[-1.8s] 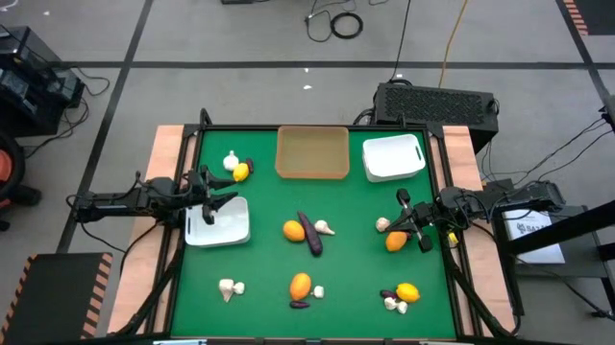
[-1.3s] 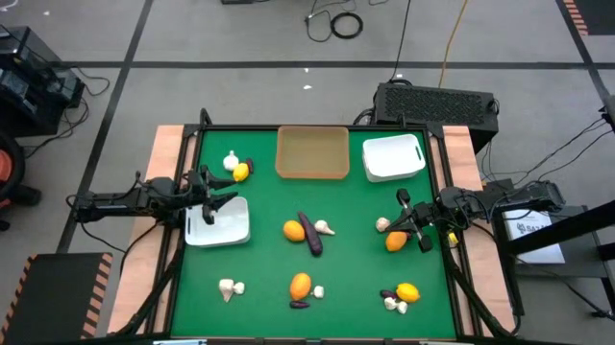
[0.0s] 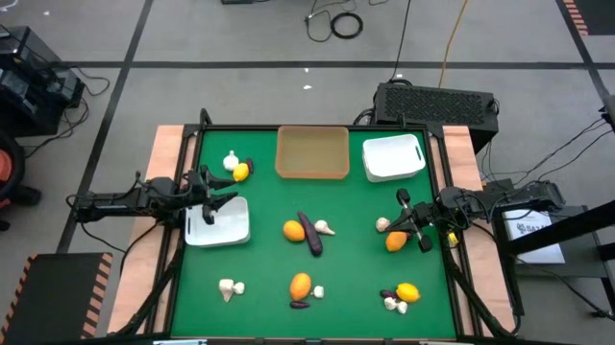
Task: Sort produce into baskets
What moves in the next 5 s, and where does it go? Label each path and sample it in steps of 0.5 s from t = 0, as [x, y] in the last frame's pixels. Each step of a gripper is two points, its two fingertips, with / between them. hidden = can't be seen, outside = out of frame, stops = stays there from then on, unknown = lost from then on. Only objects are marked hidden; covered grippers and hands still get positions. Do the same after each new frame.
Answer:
robot's left gripper: [237, 183]/[238, 193] [237, 183]/[238, 193] [237, 183]/[238, 193] [237, 183]/[238, 193] [237, 183]/[238, 193] [237, 183]/[238, 193] [237, 183]/[238, 193] [235, 180]/[236, 190] [238, 182]/[238, 192] [265, 197]/[265, 210] [300, 226]/[297, 240]
robot's right gripper: [385, 230]/[385, 230] [385, 230]/[385, 230] [385, 230]/[385, 230] [385, 230]/[385, 230] [385, 230]/[385, 230] [385, 230]/[385, 230] [385, 230]/[385, 230] [385, 228]/[385, 228] [376, 218]/[376, 218] [363, 225]/[363, 225] [347, 244]/[347, 244]

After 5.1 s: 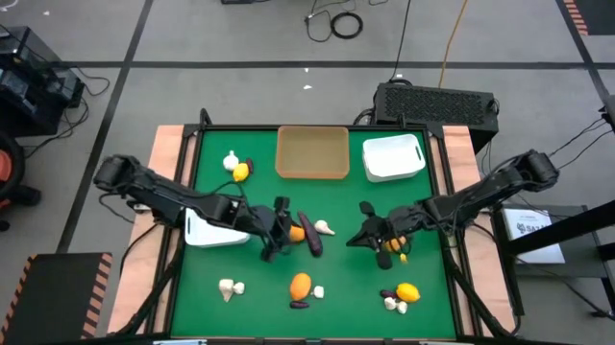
robot's left gripper: [302, 226]/[299, 241] [301, 219]/[299, 235] [302, 221]/[298, 236] [305, 220]/[301, 234] [304, 221]/[301, 235] [303, 225]/[300, 239] [299, 225]/[293, 239] [299, 225]/[293, 239] [297, 226]/[292, 239] [298, 227]/[294, 236] [299, 198]/[297, 209]

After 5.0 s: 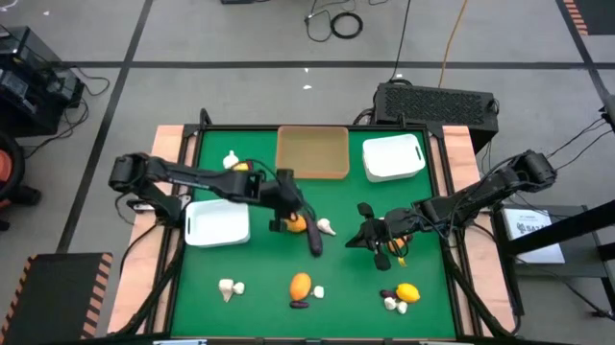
orange-yellow lemon: [295, 223] [291, 230] [294, 225] [292, 226] [292, 226] [294, 226] [294, 225] [294, 223] [301, 181] [292, 146] [294, 154]
robot's left gripper: [299, 198]/[297, 209] [279, 198]/[278, 209] [264, 195]/[264, 208] [269, 200]/[269, 223] [296, 216]/[290, 237] [300, 215]/[293, 235] [297, 217]/[290, 236] [297, 215]/[292, 231] [299, 171]/[299, 188] [291, 141]/[296, 155] [292, 142]/[300, 160]
robot's right gripper: [345, 246]/[345, 246] [338, 234]/[338, 234] [323, 233]/[323, 233] [308, 244]/[308, 226] [325, 243]/[329, 220] [329, 243]/[333, 220] [326, 242]/[330, 219] [326, 235]/[329, 218] stops

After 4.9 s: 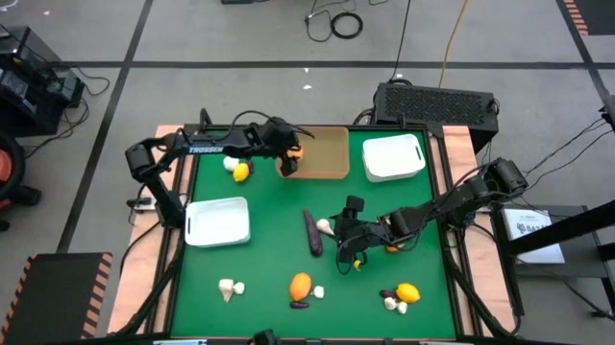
orange-yellow lemon: [292, 152] [303, 160] [299, 151] [296, 149] stops
yellow lemon: [241, 172] [241, 172] hidden [241, 172] [241, 172] [241, 172] [240, 174] [238, 175] [259, 165] [279, 154] [293, 150]
robot's left gripper: [291, 142]/[298, 158] [291, 155]/[296, 174] [267, 163]/[274, 184] [238, 155]/[252, 168] [237, 159]/[249, 172] [237, 162]/[249, 174] [239, 164]/[249, 175] [237, 168]/[247, 178] [238, 169]/[246, 177] [269, 149]/[277, 157] [291, 150]/[298, 158]

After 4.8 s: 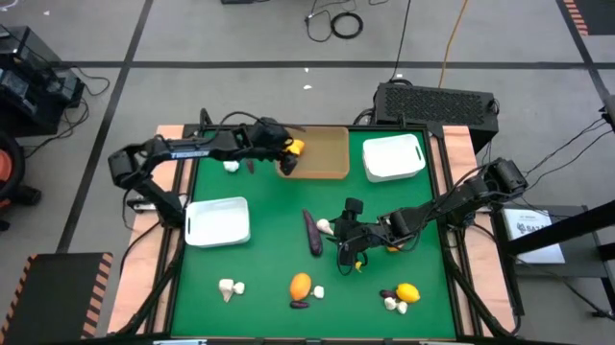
yellow lemon: [291, 148] [295, 154] [299, 160] [303, 167] stops
robot's left gripper: [290, 147]/[297, 155] [292, 149]/[300, 160] [282, 149]/[291, 163] [282, 185]/[287, 205] [284, 199]/[286, 220] [286, 205]/[285, 226] stops
robot's right gripper: [327, 237]/[329, 223] [327, 237]/[329, 223] [327, 246]/[329, 231] [356, 257]/[359, 242] [385, 290]/[392, 277] [400, 295]/[408, 282] [402, 296]/[412, 280] [403, 298]/[413, 283] [405, 295]/[410, 286] [404, 297]/[409, 289] [402, 300]/[412, 284]

